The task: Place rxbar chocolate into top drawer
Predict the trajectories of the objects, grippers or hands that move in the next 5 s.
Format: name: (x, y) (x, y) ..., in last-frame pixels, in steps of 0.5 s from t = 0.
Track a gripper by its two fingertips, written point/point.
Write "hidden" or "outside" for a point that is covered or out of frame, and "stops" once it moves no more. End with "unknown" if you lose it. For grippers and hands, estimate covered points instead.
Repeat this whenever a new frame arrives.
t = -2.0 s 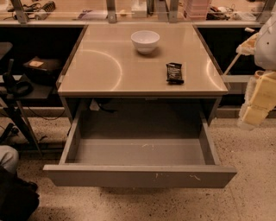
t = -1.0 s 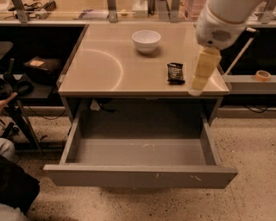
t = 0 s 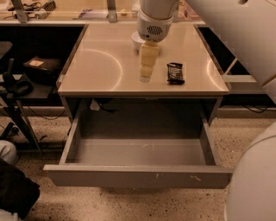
robot gripper: (144, 80)/(146, 50) (160, 76)/(163, 47) (176, 72)/(180, 45) (171, 62)/(174, 37) (172, 65)/(177, 39) (176, 73)/(181, 47) (182, 82)/(186, 55) (180, 87)/(183, 62) (172, 88)/(177, 63) (169, 89)/(173, 63) (168, 89)/(172, 63)

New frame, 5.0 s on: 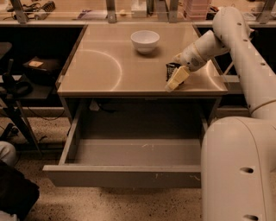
black rxbar chocolate bar: (175, 73) (175, 73) (175, 73) (177, 73) (186, 72) (203, 70) (208, 69) (199, 89) (189, 106) (177, 120) (159, 130)
robot gripper: (168, 89)/(172, 63) (168, 88)/(171, 64) (167, 87)/(170, 64) (169, 82)/(171, 66) (178, 74)/(179, 67) (200, 56)/(200, 53) (207, 52)/(207, 47) (197, 74)/(197, 70) (189, 91)/(189, 87) (177, 106)/(177, 102) (158, 118)/(158, 114)

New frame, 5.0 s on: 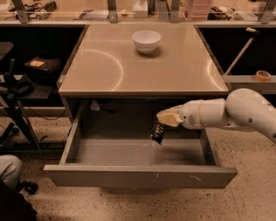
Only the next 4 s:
black rxbar chocolate bar: (159, 130) (160, 133) (169, 136) (172, 138) (173, 142) (176, 145) (177, 147) (176, 148) (174, 152)
robot gripper: (158, 118)/(158, 114) (158, 120)/(158, 117) (167, 124)/(167, 120) (168, 126)/(168, 122) (168, 130)/(167, 126) (171, 134)/(171, 131) (173, 136)/(173, 133) (172, 138)/(173, 131) (169, 142)/(176, 127)

